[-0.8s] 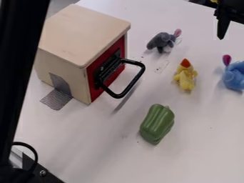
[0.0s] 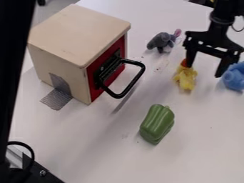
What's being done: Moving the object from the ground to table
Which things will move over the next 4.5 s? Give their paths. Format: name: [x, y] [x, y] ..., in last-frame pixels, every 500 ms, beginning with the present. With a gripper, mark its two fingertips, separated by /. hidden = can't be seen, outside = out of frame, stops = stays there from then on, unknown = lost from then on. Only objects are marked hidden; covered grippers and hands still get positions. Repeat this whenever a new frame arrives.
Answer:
yellow plush duck: [186, 75] [186, 74] [186, 73] [188, 66] [184, 32] [159, 11] [131, 8] [106, 9] [93, 17] [92, 20]
robot gripper: [188, 67]/[217, 77] [184, 72]/[208, 80] [180, 77]/[198, 84] [179, 76]/[192, 80] [175, 39]/[187, 42] [149, 17]/[159, 21] [121, 15]/[130, 19] [96, 15]/[105, 21] [83, 22]/[92, 28] [79, 24]/[94, 31]

